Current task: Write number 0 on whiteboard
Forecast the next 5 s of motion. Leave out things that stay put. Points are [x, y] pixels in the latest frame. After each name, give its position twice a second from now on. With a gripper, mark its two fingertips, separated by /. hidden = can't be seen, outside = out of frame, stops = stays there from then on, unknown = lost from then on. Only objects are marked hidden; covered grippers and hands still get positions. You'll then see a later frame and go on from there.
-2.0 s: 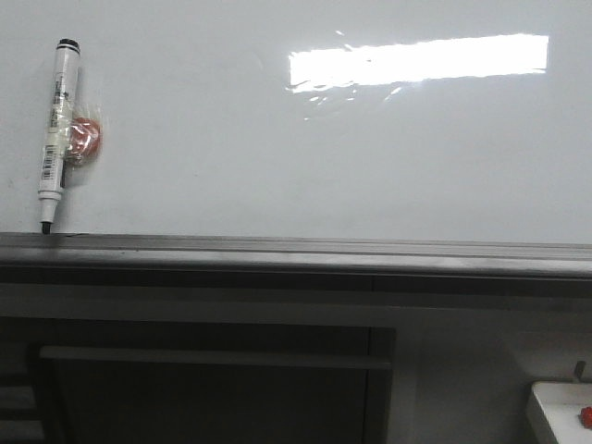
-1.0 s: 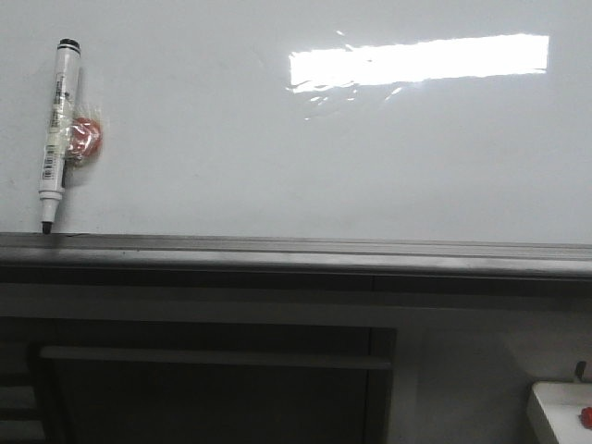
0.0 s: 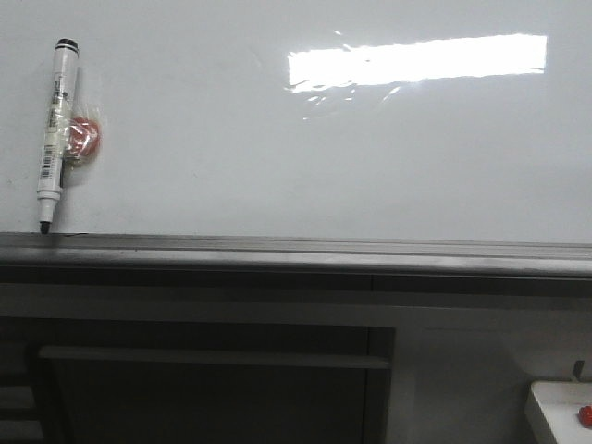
white marker with taped red magnet: [61, 134] [61, 134] [61, 134] [61, 134] [65, 134] [82, 133] [145, 121] [196, 133] [218, 167] [227, 180] [227, 180]
left gripper: outside outside outside outside [76, 171]/[57, 160] [91, 186]/[73, 175] [134, 202]/[113, 178] [161, 230]/[141, 192] [164, 265]/[150, 219] [165, 279]/[154, 229] [165, 279]/[154, 229]
right gripper: outside outside outside outside outside outside outside outside [246, 100]/[273, 102] [247, 120]/[271, 122] [248, 154]/[268, 155]

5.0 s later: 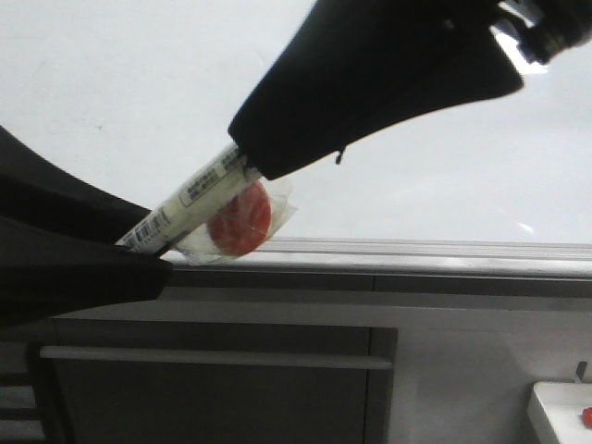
white marker with taped red magnet: [227, 180] [215, 130] [196, 98] [197, 75] [202, 52] [239, 30] [227, 142] [181, 81] [160, 84] [138, 87] [89, 77]
left gripper: [165, 279]/[154, 229] [84, 112]/[44, 41] outside outside outside outside outside outside outside [83, 145]/[58, 75] [100, 164]/[58, 85]
right gripper: [248, 154]/[268, 155] [236, 101]/[254, 105] [212, 70]/[229, 74] [210, 46]/[230, 49] [215, 23]/[238, 25] [259, 2]/[280, 5] [237, 115]/[262, 114] [190, 54]/[216, 55] [173, 45]/[198, 44] [157, 37]/[181, 32] [103, 24]/[130, 22]

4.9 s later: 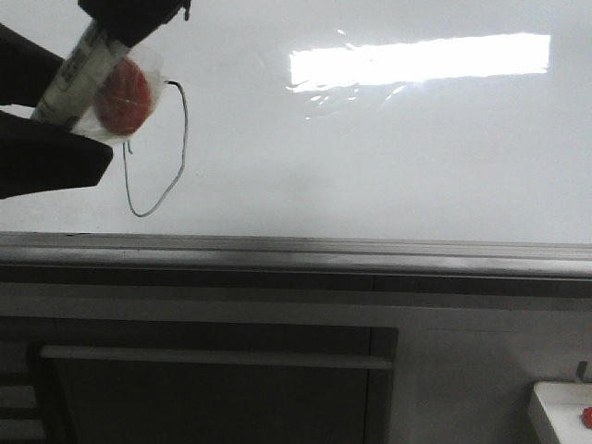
white marker with taped red magnet: [92, 79] [73, 72] [18, 77] [20, 125] [26, 122] stops
left gripper: [105, 166]/[63, 81] [80, 153]/[39, 97] [35, 137]/[7, 102] [44, 165]/[32, 94] [56, 158]/[41, 94] outside outside outside outside outside outside
right gripper: [104, 26]/[131, 24] [98, 17]/[123, 12] outside outside outside outside outside outside outside outside outside

